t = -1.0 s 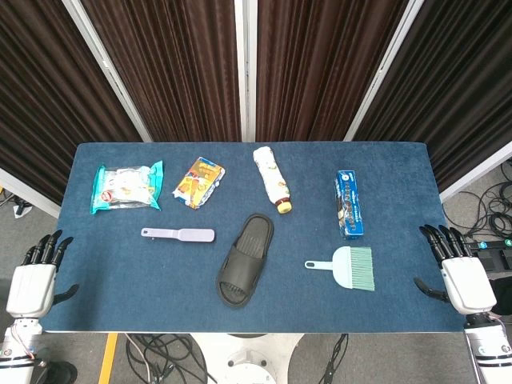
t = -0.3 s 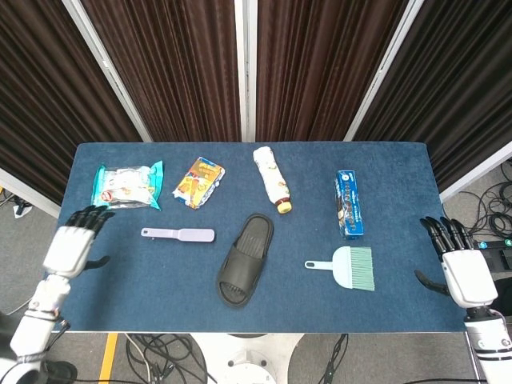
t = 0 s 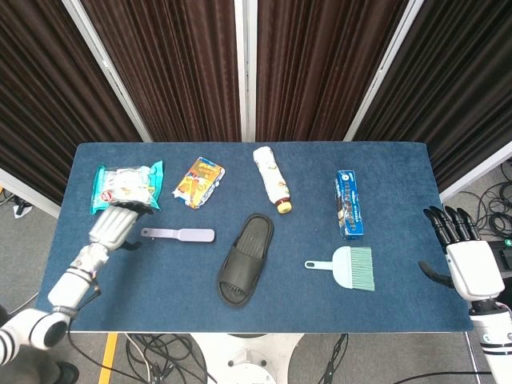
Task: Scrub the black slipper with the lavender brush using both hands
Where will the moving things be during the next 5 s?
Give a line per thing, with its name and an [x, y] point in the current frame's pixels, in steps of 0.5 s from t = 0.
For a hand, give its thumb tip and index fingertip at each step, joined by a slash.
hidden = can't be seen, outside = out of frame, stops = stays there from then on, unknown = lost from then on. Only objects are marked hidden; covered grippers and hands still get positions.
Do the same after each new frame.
lavender brush: [178, 234] [178, 234] [178, 234] [179, 237] [181, 226] [175, 231] [187, 270] [202, 268] [208, 266] [215, 265] [210, 287]
left robot hand: [140, 244]/[153, 212] [158, 246]/[170, 222] [161, 249]/[170, 226] [163, 252]/[170, 236] [168, 242]/[171, 228] [167, 246]/[170, 229] [173, 278]/[180, 264] [187, 274]/[194, 260] [194, 271]/[201, 258] [202, 270]/[209, 257] [196, 288]/[204, 277]
right robot hand: [419, 262]/[424, 210] [422, 263]/[428, 210] [421, 265]/[426, 213] [422, 267]/[428, 215] [418, 267]/[422, 215] [352, 262]/[332, 217] [282, 255]/[243, 226] [264, 251]/[237, 230] stops

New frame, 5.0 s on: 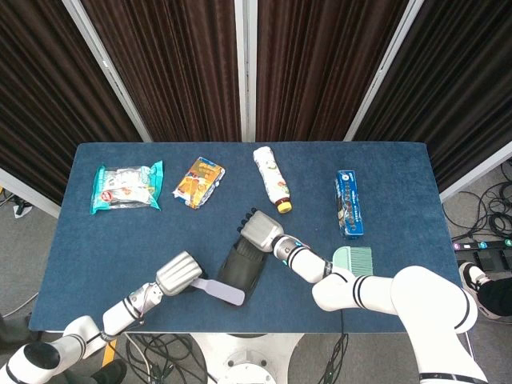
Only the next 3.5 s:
lavender brush: [210, 287] [210, 270] [210, 279] [211, 261] [209, 270] [193, 263] [181, 241] [180, 240]
left robot hand: [196, 288]/[204, 277] [198, 273]/[204, 260] [198, 283]/[205, 270] [198, 266]/[205, 253] [197, 275]/[204, 261] [180, 269]/[186, 253] [169, 252]/[171, 232] [161, 251]/[155, 204]
right robot hand: [261, 249]/[238, 230] [261, 249]/[238, 230] [261, 249]/[238, 230] [261, 249]/[238, 230] [262, 249]/[238, 228] [267, 251]/[236, 225] [307, 234]/[278, 191] [370, 238]/[354, 188]

